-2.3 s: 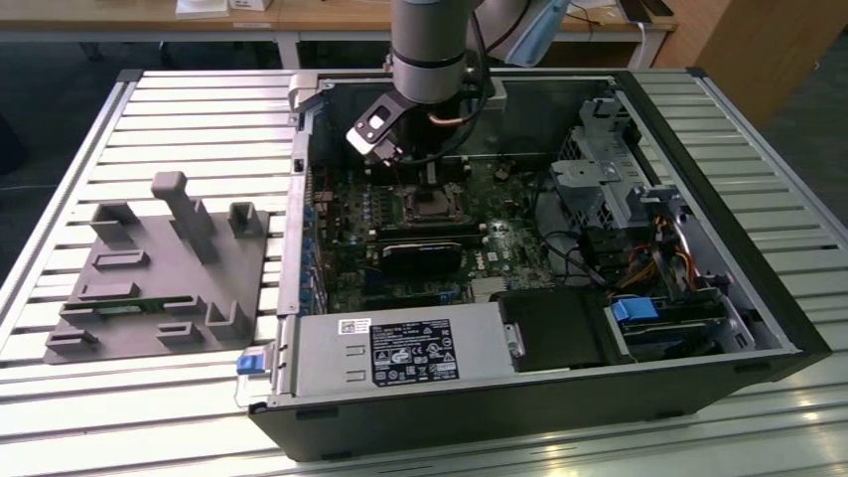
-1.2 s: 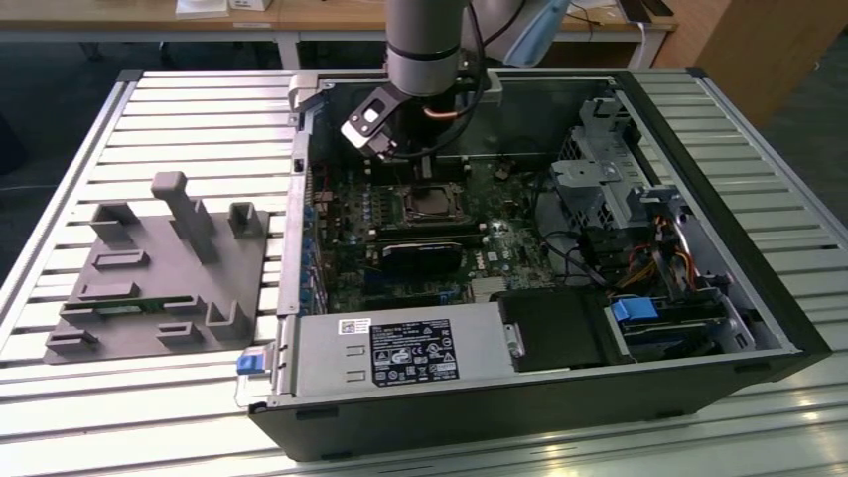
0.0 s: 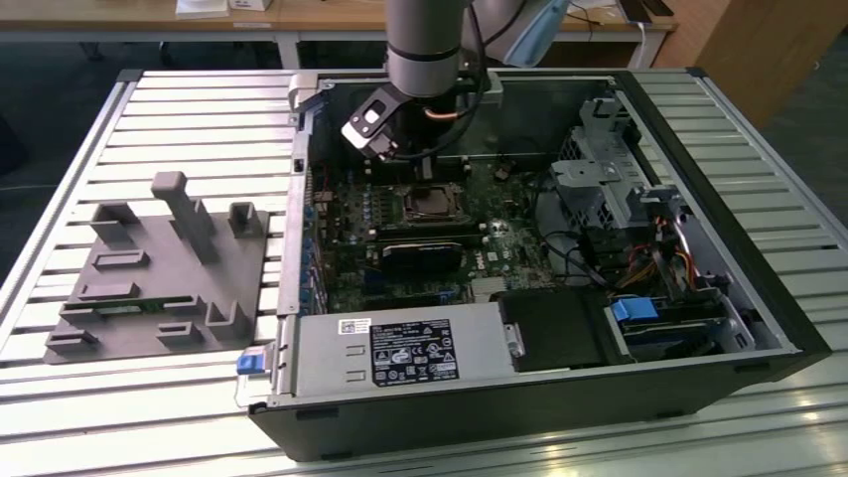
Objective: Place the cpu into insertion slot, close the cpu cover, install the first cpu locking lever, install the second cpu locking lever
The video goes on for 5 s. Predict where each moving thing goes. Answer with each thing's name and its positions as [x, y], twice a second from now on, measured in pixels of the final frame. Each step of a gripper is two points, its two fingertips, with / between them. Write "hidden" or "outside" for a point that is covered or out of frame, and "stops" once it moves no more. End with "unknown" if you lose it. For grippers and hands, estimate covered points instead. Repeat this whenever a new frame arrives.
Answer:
gripper: [420, 201]/[420, 200] [422, 202]/[422, 202] [425, 204]/[425, 203] [427, 204]/[427, 203] [427, 203]/[427, 203] [427, 202]/[427, 202] [428, 200]/[428, 199] [428, 197]/[428, 197] [428, 192]/[428, 191] [429, 183]/[429, 183] [430, 175]/[430, 175]

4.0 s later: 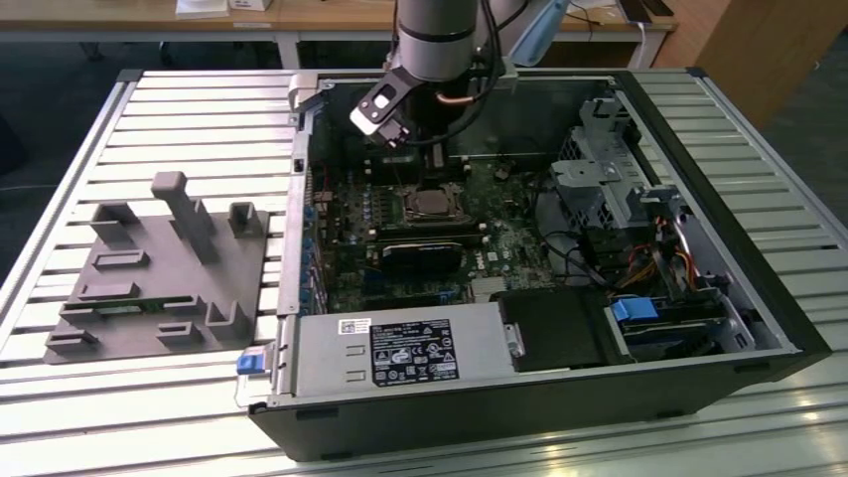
gripper: [428, 192]/[428, 191] [429, 183]/[429, 183] [430, 175]/[430, 175] stops

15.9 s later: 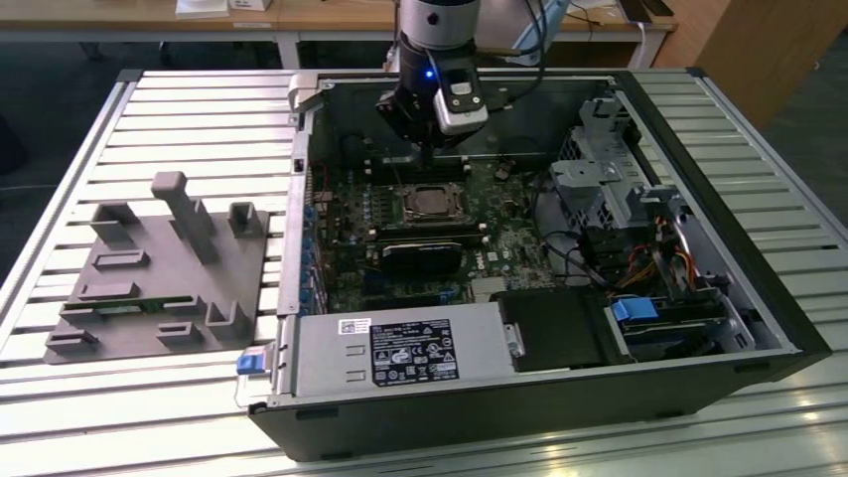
gripper: [426, 172]/[425, 172] [425, 173]/[425, 173] [425, 173]/[424, 173] [425, 173]/[424, 173] [420, 173]/[420, 173] [409, 174]/[408, 174] [400, 174]/[400, 174] [392, 175]/[391, 175] [385, 175]/[384, 175] stops

